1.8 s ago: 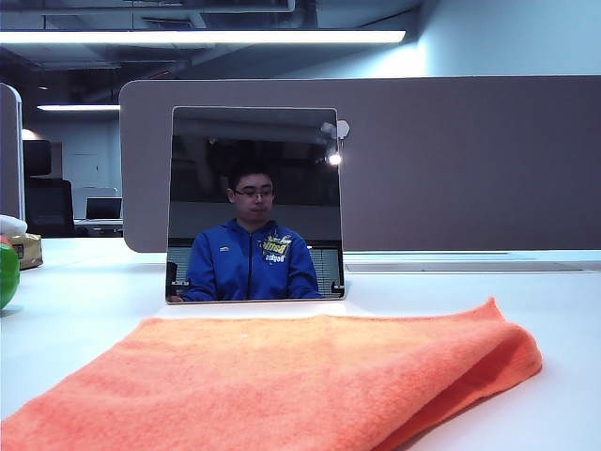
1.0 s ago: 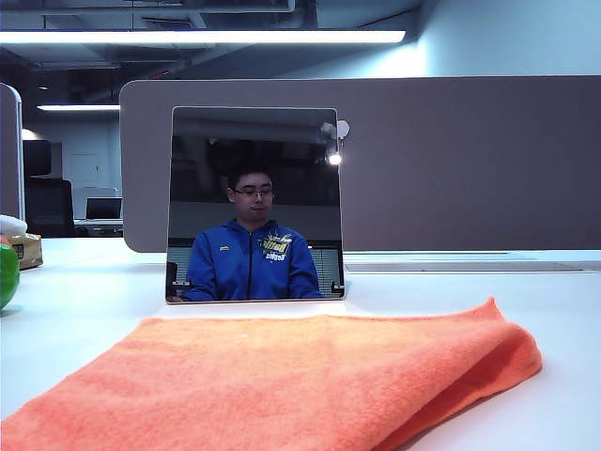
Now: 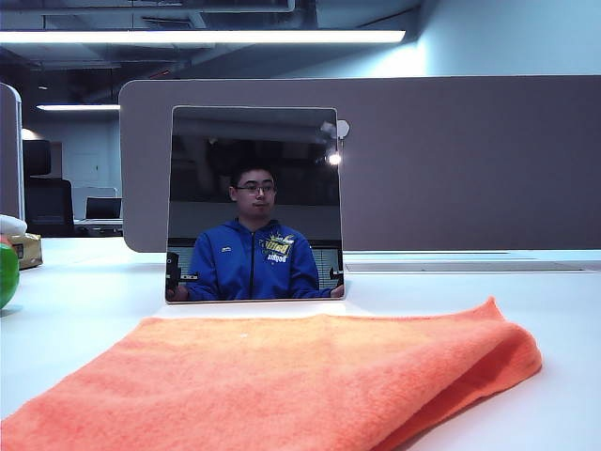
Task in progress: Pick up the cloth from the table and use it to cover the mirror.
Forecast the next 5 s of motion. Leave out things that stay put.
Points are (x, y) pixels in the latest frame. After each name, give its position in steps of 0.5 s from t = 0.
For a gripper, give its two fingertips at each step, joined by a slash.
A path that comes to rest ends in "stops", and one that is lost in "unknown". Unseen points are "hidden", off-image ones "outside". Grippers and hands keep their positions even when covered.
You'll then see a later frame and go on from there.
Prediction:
robot's left gripper: outside outside (61, 147)/(64, 145) (100, 186)/(102, 185) (100, 186)/(102, 184) (100, 186)/(102, 184) (101, 186)/(103, 184) (101, 186)/(104, 184) (102, 186)/(104, 184) (100, 189)/(102, 188) (99, 191)/(101, 190)
robot's right gripper: outside outside (588, 81)/(591, 82) (489, 231)/(512, 240) (478, 275)/(505, 287) (461, 261)/(486, 273) (461, 283)/(488, 293) (465, 299)/(493, 309) (464, 306)/(491, 316) (459, 304)/(486, 315) (459, 313)/(487, 326)

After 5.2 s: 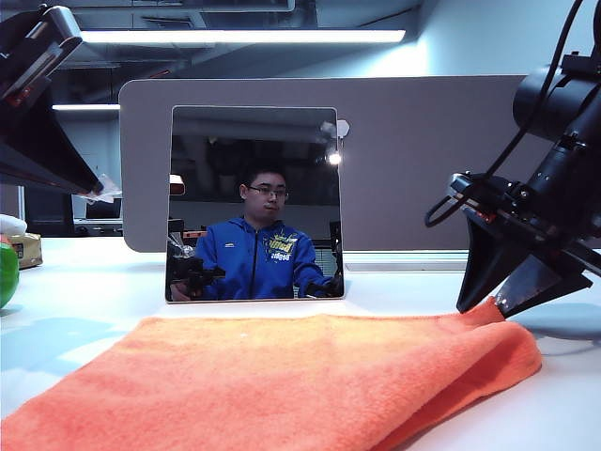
orange cloth: (274, 383) (274, 383) (275, 382) (278, 376) (283, 366) (290, 354) (299, 341) stops
robot's left gripper: (99, 191)/(101, 190) (99, 191)/(101, 190) (99, 191)/(101, 190) (99, 191)/(101, 190) (93, 186)/(121, 172) (114, 230)/(140, 216) (144, 227)/(164, 216) (144, 272)/(164, 265) (141, 283)/(162, 283) (143, 281)/(158, 290) (154, 299)/(163, 311)
robot's right gripper: (459, 313)/(487, 326) (462, 316)/(490, 329) (483, 330)/(487, 331) (446, 295)/(449, 297) (429, 252)/(432, 254) (419, 206)/(421, 208) (420, 168)/(422, 170) stops

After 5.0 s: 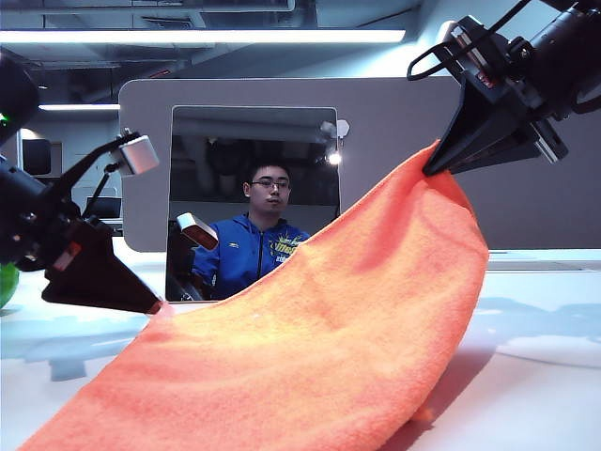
orange cloth: (301, 339) (301, 339) (301, 339) (301, 339) (301, 339) (301, 338) (295, 333) (278, 303) (264, 257) (264, 198) (246, 180)
robot's left gripper: (153, 298)/(163, 310) (174, 284)/(185, 295) (162, 302)/(175, 313) (159, 311)/(171, 322) (161, 315)/(173, 327) (165, 316)/(173, 324) (168, 320)/(169, 321) (191, 208)/(192, 208) (178, 153)/(180, 153) (160, 94)/(162, 94) (112, 79)/(114, 79)
robot's right gripper: (422, 172)/(424, 174) (422, 172)/(424, 174) (422, 172)/(424, 174) (422, 172)/(424, 174) (422, 172)/(424, 174) (422, 172)/(424, 174) (422, 173)/(424, 175) (413, 159)/(416, 160) (397, 120)/(399, 122) (388, 67)/(390, 69) (355, 47)/(357, 48)

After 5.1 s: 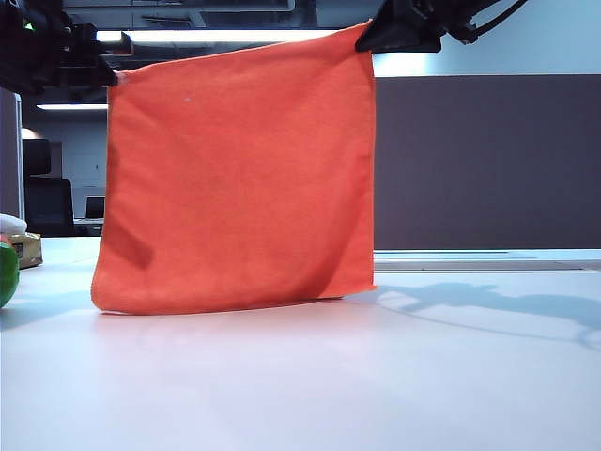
orange cloth: (241, 179) (254, 192) (256, 199) (259, 201) (258, 206) (257, 210) stops
robot's left gripper: (112, 78)/(114, 78) (136, 96)/(138, 96) (143, 109)/(145, 109) (145, 115)/(147, 115) (146, 123)/(148, 123) (147, 129)/(150, 129) (140, 145)/(161, 145) (138, 156)/(161, 156) (89, 172)/(96, 173) (91, 140)/(93, 141) (86, 84)/(88, 84)
robot's right gripper: (355, 47)/(358, 48) (355, 65)/(357, 66) (359, 90)/(361, 91) (363, 94)/(365, 95) (354, 117)/(356, 117) (353, 138)/(355, 139) (342, 150)/(357, 153) (351, 172)/(376, 176) (422, 190)/(436, 188) (432, 158)/(434, 157) (432, 106)/(434, 106)

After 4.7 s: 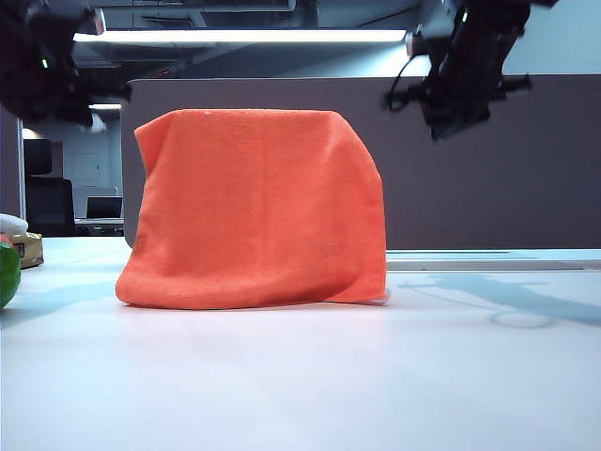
robot's left gripper: (89, 118)/(91, 119) (86, 69)/(89, 70) (78, 19)/(80, 19) (34, 23)/(37, 23) outside outside outside outside outside outside outside
robot's right gripper: (431, 137)/(433, 136) (429, 89)/(432, 89) (464, 31)/(467, 31) (513, 3)/(516, 3) outside outside outside outside outside outside outside

